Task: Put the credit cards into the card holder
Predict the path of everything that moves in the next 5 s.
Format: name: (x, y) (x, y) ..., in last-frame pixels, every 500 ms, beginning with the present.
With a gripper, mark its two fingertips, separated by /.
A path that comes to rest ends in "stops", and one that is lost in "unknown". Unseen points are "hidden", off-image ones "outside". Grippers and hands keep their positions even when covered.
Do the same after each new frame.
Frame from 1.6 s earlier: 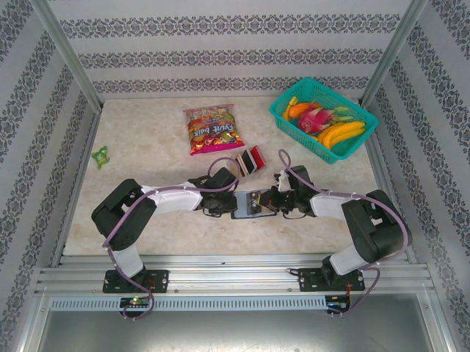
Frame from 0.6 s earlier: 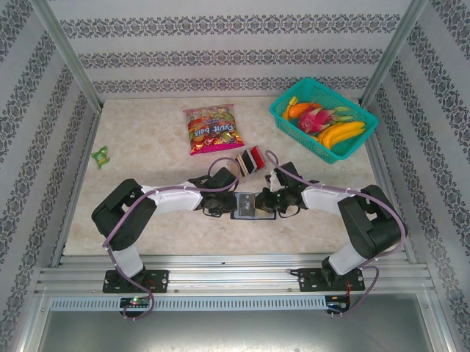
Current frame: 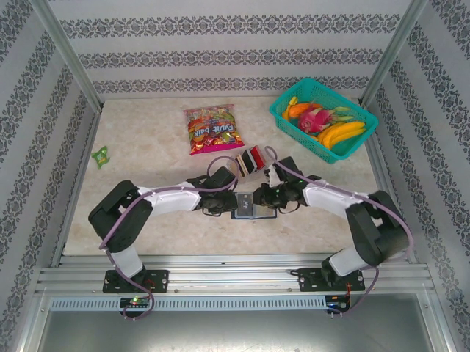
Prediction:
robot's left gripper: (229, 207)/(234, 206) (231, 180)/(241, 177) (225, 169)/(236, 164) (228, 171)/(239, 166) (227, 173)/(237, 169) (228, 173)/(237, 169) (228, 173)/(237, 169) (228, 173)/(237, 169) (225, 173)/(236, 168) (236, 169)/(244, 161) (243, 163)/(245, 161)
robot's right gripper: (253, 201)/(257, 203) (265, 159)/(276, 160) (255, 158)/(267, 155) (257, 158)/(269, 155) (258, 157)/(269, 153) (260, 156)/(269, 152) (261, 155)/(266, 153) (262, 152)/(263, 152) (263, 144)/(263, 144) (259, 157)/(259, 157) (257, 163)/(257, 163)

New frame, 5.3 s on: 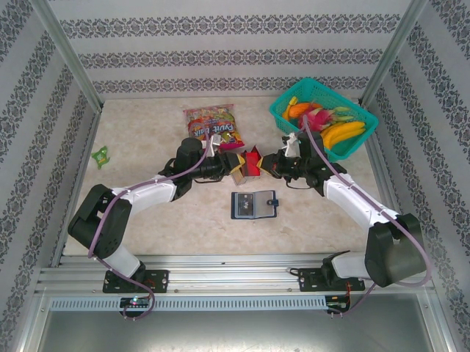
red credit card: (251, 164) (249, 185) (248, 202) (253, 203) (256, 204) (259, 203) (263, 203) stops
robot's left gripper: (244, 162)/(244, 161) (243, 181)/(243, 181) (244, 198)/(244, 198) (247, 200)/(248, 200) (250, 200)/(250, 200) (252, 198)/(253, 198) (256, 200)/(259, 199) (256, 202)/(265, 198) (232, 199)/(246, 196) (225, 209)/(239, 205) (227, 209)/(240, 204)
robot's right gripper: (258, 165)/(258, 166) (262, 191)/(263, 191) (265, 203)/(267, 203) (267, 203)/(269, 203) (272, 202)/(276, 203) (276, 202)/(279, 203) (275, 202)/(278, 203) (276, 202)/(278, 203) (274, 202)/(284, 204) (257, 200)/(258, 200) (257, 206)/(257, 206)

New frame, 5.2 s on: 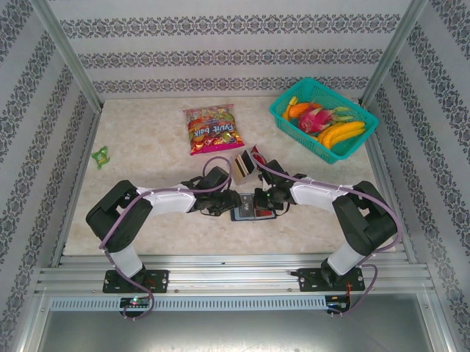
robot's left gripper: (230, 209)/(239, 204) (241, 203)/(241, 203) (241, 201)/(241, 201) (239, 201)/(240, 201) (243, 194)/(244, 193) (257, 205)/(267, 204) (246, 192)/(258, 190) (241, 201)/(249, 200) (239, 206)/(247, 205) (243, 206)/(253, 204) (243, 206)/(252, 204)
robot's right gripper: (256, 206)/(257, 206) (260, 201)/(269, 202) (264, 205)/(279, 204) (274, 202)/(282, 201) (276, 203)/(276, 203) (273, 203)/(274, 203) (274, 202)/(274, 202) (274, 202)/(274, 202) (273, 202)/(274, 202) (273, 202)/(274, 202) (269, 199)/(271, 200)

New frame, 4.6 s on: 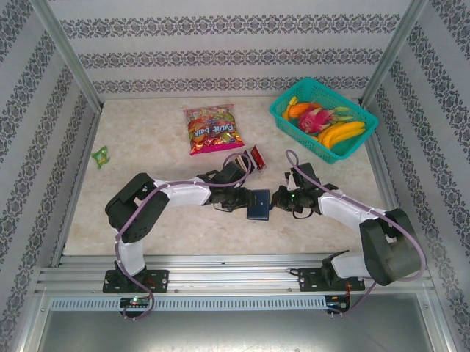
robot's right gripper: (273, 202)/(274, 202) (266, 200)/(269, 201) (260, 197)/(267, 201) (262, 200)/(265, 202) (262, 201)/(263, 202) (260, 202)/(261, 202) (263, 204)/(263, 204) (261, 204)/(262, 204) (261, 205)/(261, 205) (270, 192)/(274, 193) (267, 204)/(270, 206)

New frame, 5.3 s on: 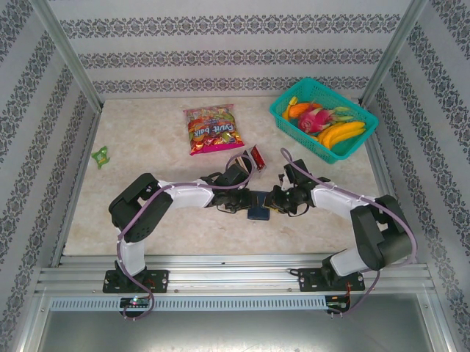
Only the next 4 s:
robot's left gripper: (248, 207)/(255, 205) (248, 207)/(255, 205) (248, 207)/(254, 206) (248, 207)/(254, 206) (248, 207)/(254, 206) (249, 207)/(254, 206) (233, 200)/(248, 199) (130, 181)/(157, 173) (131, 176)/(157, 174)
robot's right gripper: (266, 205)/(269, 207) (262, 205)/(266, 206) (265, 203)/(268, 205) (262, 205)/(266, 206) (262, 205)/(265, 206) (262, 205)/(264, 206) (283, 169)/(303, 171) (309, 167)/(332, 168) (304, 162)/(329, 163)

